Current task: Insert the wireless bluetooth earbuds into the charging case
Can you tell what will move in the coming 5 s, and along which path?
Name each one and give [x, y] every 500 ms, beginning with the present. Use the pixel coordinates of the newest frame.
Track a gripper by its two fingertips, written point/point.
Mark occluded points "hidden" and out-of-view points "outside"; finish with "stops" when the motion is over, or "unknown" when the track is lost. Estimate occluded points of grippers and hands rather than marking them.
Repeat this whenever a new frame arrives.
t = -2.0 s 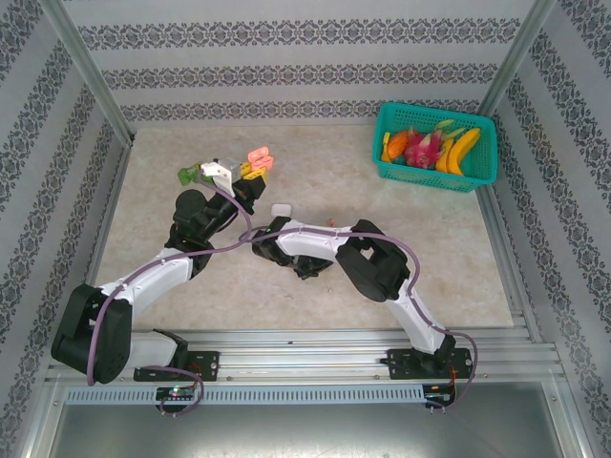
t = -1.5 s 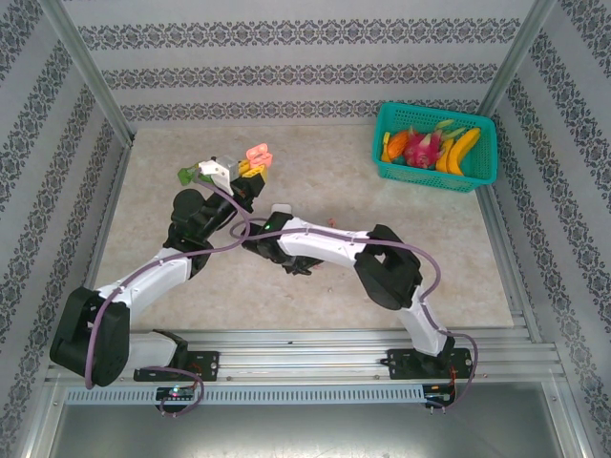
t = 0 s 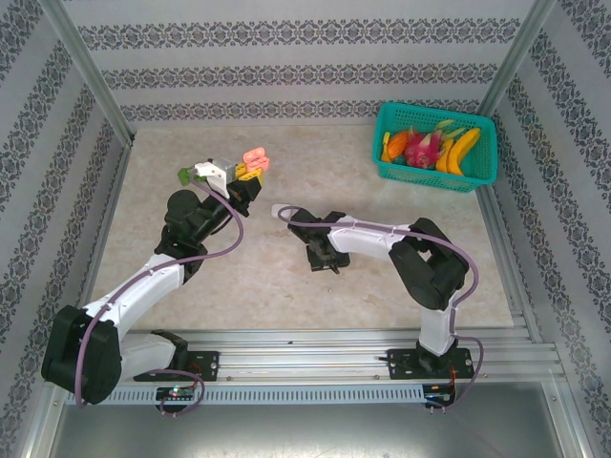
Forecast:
robot's right gripper: [322, 264]/[337, 262] [317, 256]/[334, 255] [306, 263]/[322, 260] [305, 266]/[319, 262] [306, 267]/[318, 263] [306, 268]/[318, 264] [307, 267]/[318, 264] [309, 267]/[318, 265] [308, 269]/[318, 266] [311, 269]/[317, 267] [314, 264]/[319, 263]

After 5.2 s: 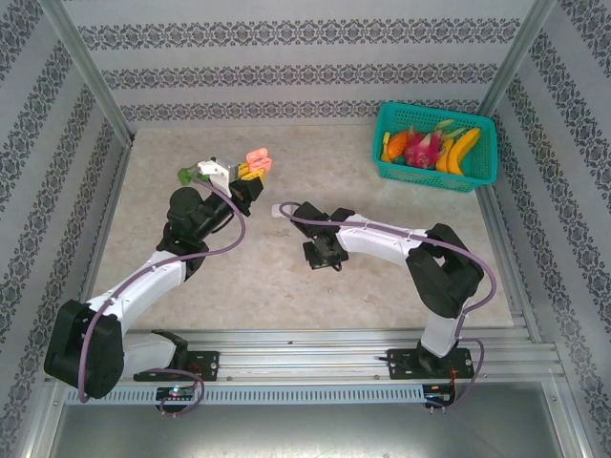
robot's right gripper: [319, 262]/[325, 261] [342, 266]/[349, 266] [335, 261]/[351, 263] [337, 256]/[352, 255] [335, 267]/[351, 265] [335, 266]/[350, 264] [335, 268]/[347, 266] [334, 270]/[344, 268] stops

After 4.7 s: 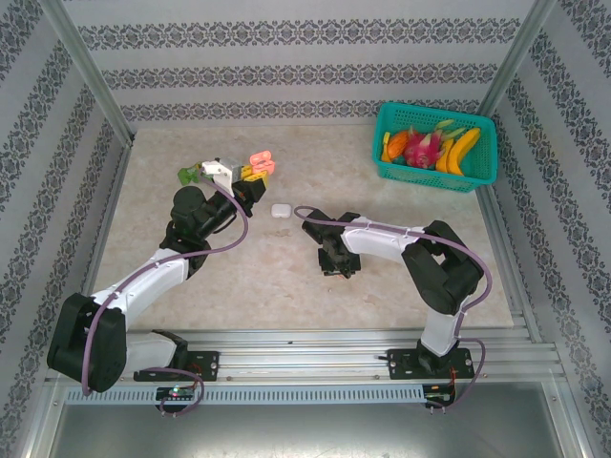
robot's right gripper: [334, 272]/[344, 271] [334, 271]/[342, 271] [338, 273]/[344, 273] [353, 271]/[358, 272] [345, 266]/[359, 273] [337, 259]/[354, 260] [341, 270]/[357, 268] [341, 273]/[357, 272] [342, 276]/[357, 275] stops

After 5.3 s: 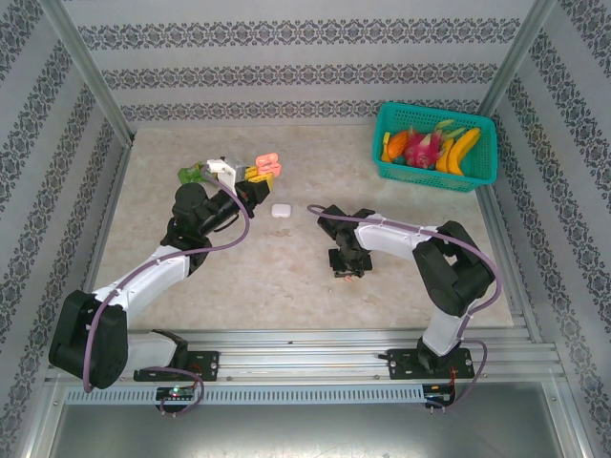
pink charging case: [268, 165] [272, 167] [277, 171] [289, 178] [304, 177] [316, 161] [319, 150] stops
pink earbud: [348, 277] hidden hidden hidden hidden hidden hidden [320, 148] stops
robot's left gripper: [266, 171]/[271, 174] [269, 174]/[274, 178] [273, 175]/[277, 179] [287, 185]/[290, 189] [301, 182]/[304, 188] [318, 165]/[323, 170] [316, 153]/[321, 158] stops
robot's right gripper: [344, 275]/[351, 274] [344, 260]/[351, 260] [349, 240]/[354, 241] [347, 207]/[352, 209] [338, 159]/[343, 162] [332, 136]/[335, 140] [327, 144]/[329, 148] [325, 140]/[327, 144] [321, 145]/[323, 148] [321, 147]/[323, 151] [323, 150]/[324, 153]

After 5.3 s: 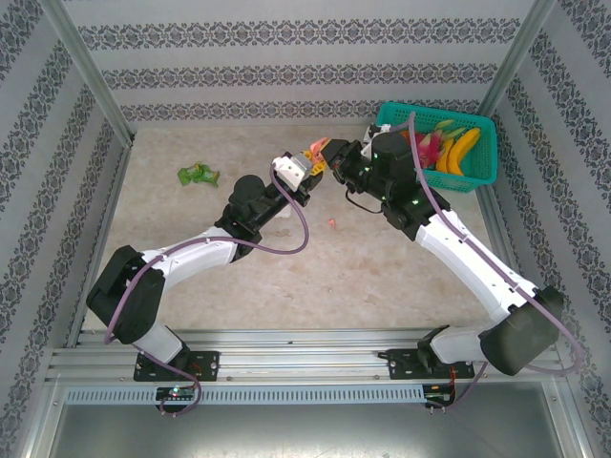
pink charging case: [321, 150] [321, 160] [321, 165] [315, 156] [318, 168] [318, 172] [318, 172] [317, 172] [317, 172] [300, 170] [279, 168]
pink earbud: [318, 154] [318, 164] [319, 168] [311, 159] [313, 170] [313, 174] hidden hidden [312, 175] [296, 174] [275, 172]
robot's left gripper: [318, 156]/[323, 161] [319, 166]/[324, 171] [319, 171]/[324, 176] [312, 162]/[316, 167] [314, 172]/[317, 177] [316, 176]/[318, 182] [316, 176]/[318, 181] [315, 176]/[317, 181] [315, 176]/[317, 182] [289, 174]/[292, 178] [267, 171]/[271, 175]
robot's right gripper: [321, 150]/[323, 154] [321, 156]/[326, 163] [323, 155]/[332, 168] [337, 166]/[350, 178] [335, 170]/[340, 173] [315, 169]/[320, 171] [313, 174]/[317, 176] [308, 169]/[312, 171] [329, 154]/[335, 157] [339, 186]/[356, 195] [321, 209]/[340, 209]

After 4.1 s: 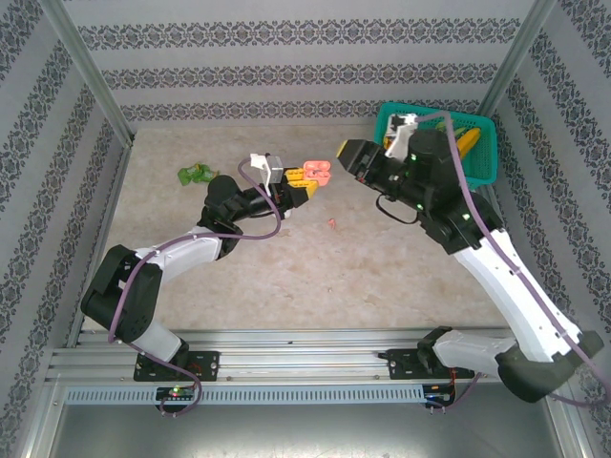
pink charging case: [317, 173] [296, 170] [275, 167] [268, 166] stops
pink earbud: [312, 176] [292, 174] [271, 171] [264, 171] stops
robot's left gripper: [313, 176]/[315, 181] [281, 173]/[285, 177] [266, 171]/[271, 175] stops
robot's right gripper: [340, 149]/[348, 154] [335, 197]/[354, 204] [321, 213]/[339, 212] [324, 220]/[339, 218] [328, 221]/[339, 219] [329, 220]/[340, 218] [329, 220]/[340, 220] [329, 221]/[339, 220] [329, 221]/[342, 221] [329, 221]/[340, 222] [330, 222]/[337, 223]

